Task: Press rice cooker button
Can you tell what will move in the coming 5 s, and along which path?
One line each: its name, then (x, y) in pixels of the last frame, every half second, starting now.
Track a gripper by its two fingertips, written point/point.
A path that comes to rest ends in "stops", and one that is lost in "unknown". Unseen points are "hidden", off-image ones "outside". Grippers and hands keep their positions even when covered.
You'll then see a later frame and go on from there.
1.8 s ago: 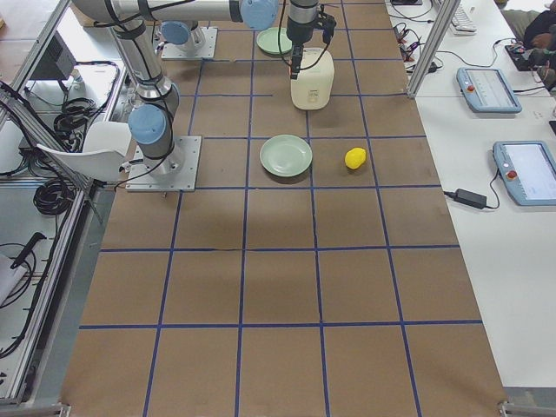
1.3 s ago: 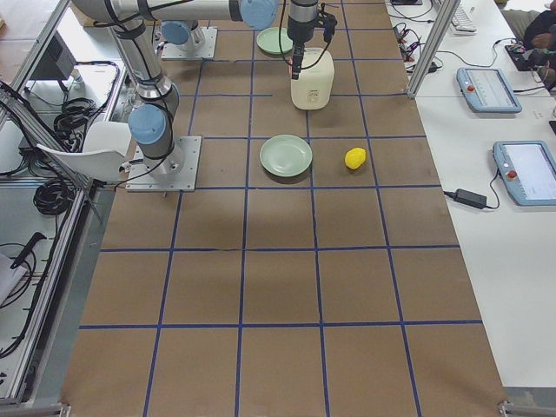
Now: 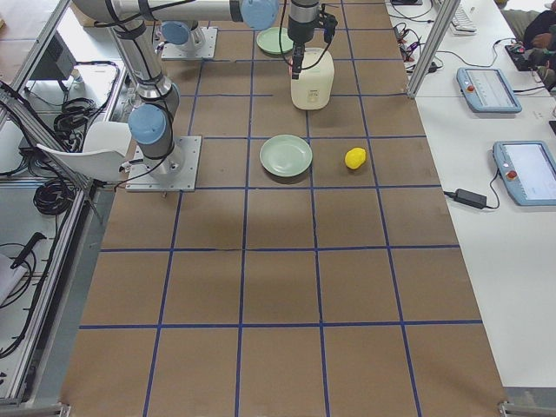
robot's right gripper: (297, 61)/(296, 79) (298, 66)/(299, 77) (298, 67)/(299, 71) (298, 71)/(298, 71) (300, 71)/(300, 71) (302, 67)/(302, 67) (300, 71)/(300, 71) (301, 70)/(301, 71) (305, 67)/(306, 68) (312, 66)/(312, 67) (312, 67)/(312, 68)

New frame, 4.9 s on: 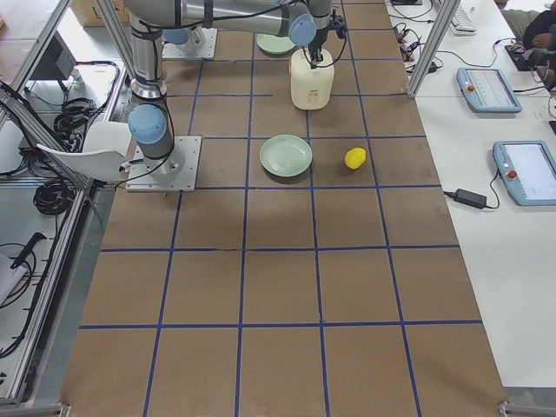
robot's right gripper: (313, 67)/(313, 68) (312, 68)/(312, 68) (311, 69)/(312, 70) (310, 70)/(311, 71) (312, 65)/(312, 67) (310, 52)/(312, 57) (318, 45)/(321, 63) (318, 57)/(318, 76) (310, 56)/(310, 75) (306, 61)/(306, 79) (305, 63)/(304, 80)

